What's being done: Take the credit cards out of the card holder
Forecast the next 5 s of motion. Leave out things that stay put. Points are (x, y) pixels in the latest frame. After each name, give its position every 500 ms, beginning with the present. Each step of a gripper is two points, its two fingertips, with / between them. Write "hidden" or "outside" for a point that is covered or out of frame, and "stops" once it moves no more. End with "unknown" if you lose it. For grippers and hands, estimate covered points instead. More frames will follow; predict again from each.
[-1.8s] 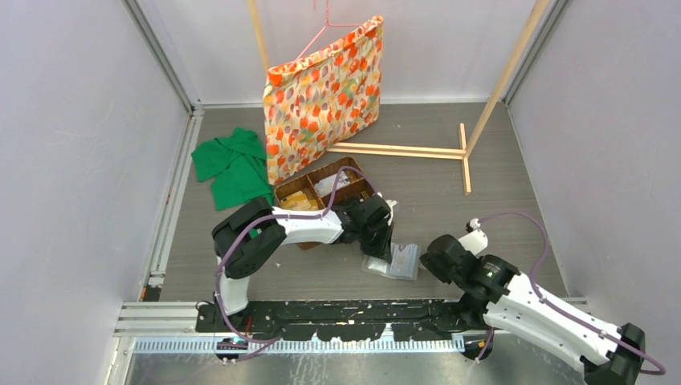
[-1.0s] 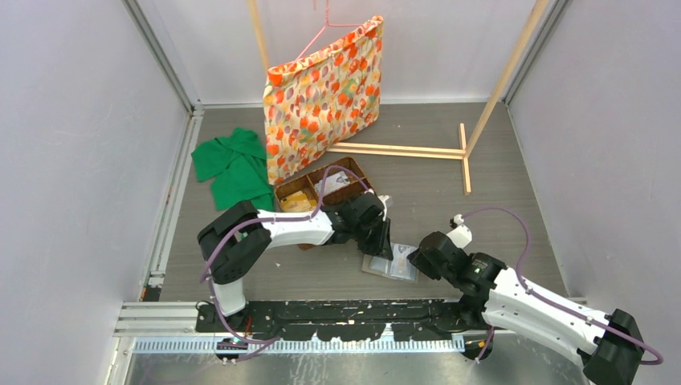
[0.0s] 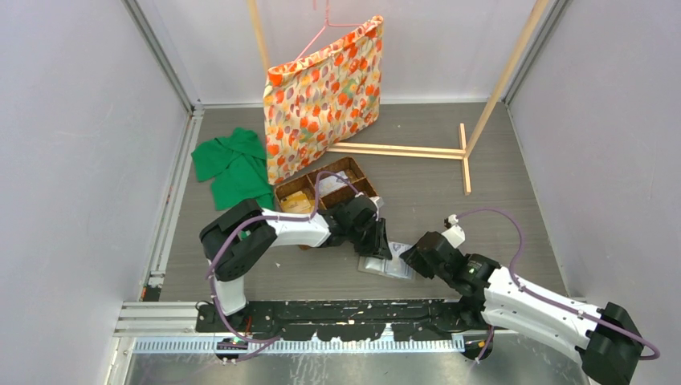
white credit card: (399, 259) (397, 259) (395, 258) (392, 258) (390, 257) (387, 257) (385, 256) (385, 257) (385, 257) (384, 257) (376, 255)
robot's left gripper: (384, 256)/(391, 256) (386, 257)/(387, 257) (385, 256)/(386, 256) (382, 256)/(383, 256) (379, 256)/(380, 256) (376, 257)/(376, 257) (375, 257)/(375, 257) (373, 258)/(378, 258) (375, 259)/(383, 258) (377, 258)/(378, 258) (364, 257)/(365, 257)

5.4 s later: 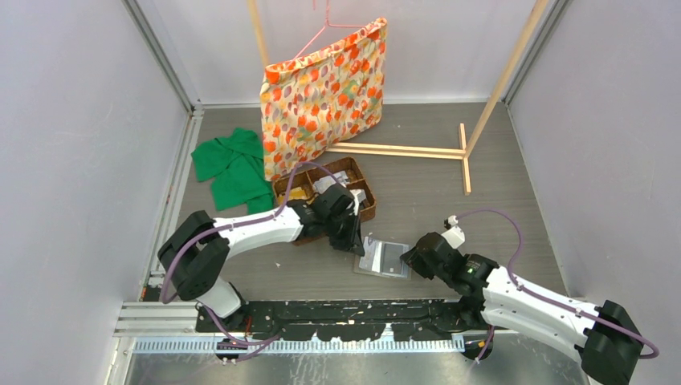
white credit card: (368, 253) (369, 246) (363, 223) (359, 206) (350, 169) (341, 169) (333, 164) (331, 183) (342, 194) (340, 194) (334, 194)
brown wicker divided basket: (325, 201) (325, 201) (325, 201) (325, 201) (325, 201) (325, 201) (325, 201) (326, 203) (332, 216) stops
robot's left gripper: (362, 253)/(363, 253) (363, 245)/(364, 245) (357, 224)/(357, 224) (351, 205)/(352, 205) (344, 168)/(345, 168) (336, 166)/(336, 166) (330, 161)/(331, 161) (332, 193)/(332, 194) (342, 194)/(342, 195) (341, 190)/(341, 190) (330, 176)/(343, 187)
robot's right gripper: (402, 256)/(407, 260) (406, 258)/(410, 262) (409, 252)/(414, 256) (414, 236)/(420, 240) (440, 213)/(446, 218) (451, 204)/(457, 209) (458, 198)/(464, 203) (456, 199)/(462, 204) (453, 197)/(459, 202) stops

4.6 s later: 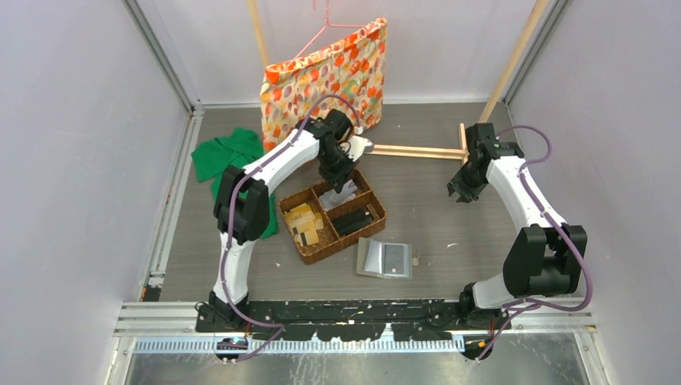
robot's left gripper: (340, 191)/(340, 191) (329, 175)/(342, 186) (330, 190)/(345, 198) (353, 260)/(366, 264) (374, 259)/(386, 261) (376, 261)/(385, 262) (381, 262)/(382, 263) (388, 264)/(388, 264) (383, 264)/(386, 265) (384, 263)/(387, 265) (379, 265)/(382, 266)
robot's right gripper: (453, 195)/(459, 199) (453, 193)/(459, 198) (449, 213)/(457, 220) (416, 245)/(425, 250) (400, 245)/(407, 249) (406, 250)/(411, 254) (405, 254)/(408, 256) (402, 257)/(405, 258) (414, 261)/(417, 263) (413, 256)/(417, 258) (406, 254)/(410, 257)

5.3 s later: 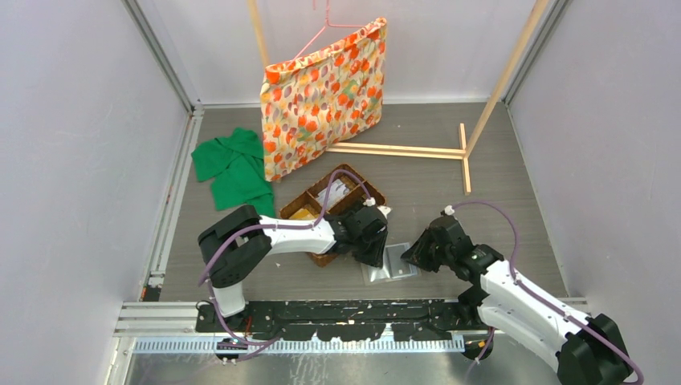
black credit card: (399, 259) (398, 259) (398, 259) (396, 259) (393, 260) (388, 261) stops
robot's left gripper: (379, 265)/(382, 266) (379, 265)/(382, 266) (380, 265)/(382, 266) (379, 264)/(382, 265) (374, 259)/(378, 260) (372, 266)/(376, 267) (364, 265)/(367, 266) (373, 264)/(377, 265) stops
robot's right gripper: (403, 256)/(406, 258) (407, 257)/(411, 260) (405, 256)/(408, 259) (399, 259)/(402, 261) (390, 258)/(393, 260) (381, 255)/(387, 258) (384, 255)/(390, 258) stops

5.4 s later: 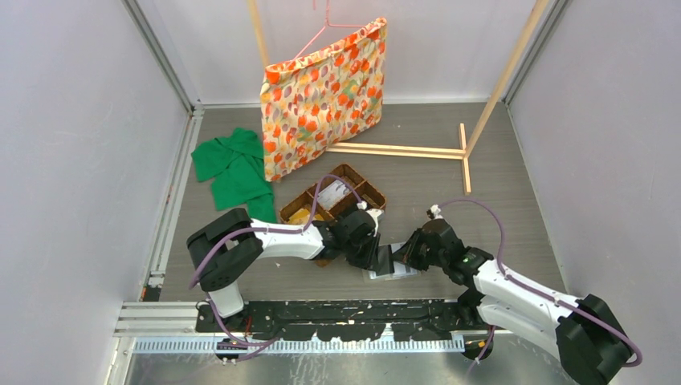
black credit card: (384, 259) (385, 259) (386, 259) (390, 260) (405, 256) (404, 223) (366, 200) (354, 209) (353, 211) hidden hidden
robot's left gripper: (375, 267)/(377, 268) (375, 267)/(377, 268) (375, 267)/(378, 268) (375, 267)/(378, 268) (376, 266)/(379, 267) (361, 256)/(364, 258) (297, 222)/(302, 222) (289, 226)/(295, 226) (295, 228)/(300, 228) (334, 238)/(339, 239) (383, 263)/(388, 265)
robot's right gripper: (392, 256)/(392, 256) (394, 258)/(394, 258) (388, 255)/(397, 260) (395, 258)/(395, 258) (413, 257)/(413, 257) (410, 215)/(410, 215) (373, 184)/(373, 184) (360, 192)/(360, 192) (357, 192)/(365, 201) (394, 212)/(404, 218) (411, 254)/(418, 258)

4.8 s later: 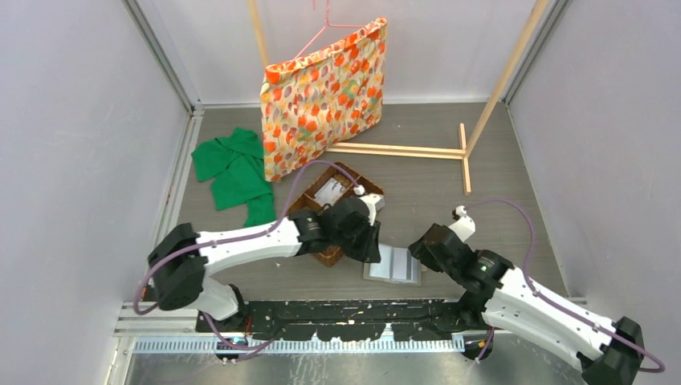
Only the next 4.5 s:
robot's left gripper: (375, 257)/(379, 258) (386, 266)/(390, 267) (384, 267)/(388, 268) (384, 267)/(388, 268) (380, 261)/(385, 262) (359, 247)/(366, 249) (354, 250)/(361, 252) (362, 259)/(368, 261) (367, 267)/(373, 268) (374, 267)/(379, 269)
robot's right gripper: (411, 247)/(419, 252) (410, 261)/(415, 264) (404, 260)/(410, 264) (404, 260)/(408, 263) (398, 259)/(401, 261) (383, 252)/(391, 256) (379, 247)/(388, 252) (384, 249)/(392, 254) (386, 253)/(393, 258) (386, 254)/(393, 259)

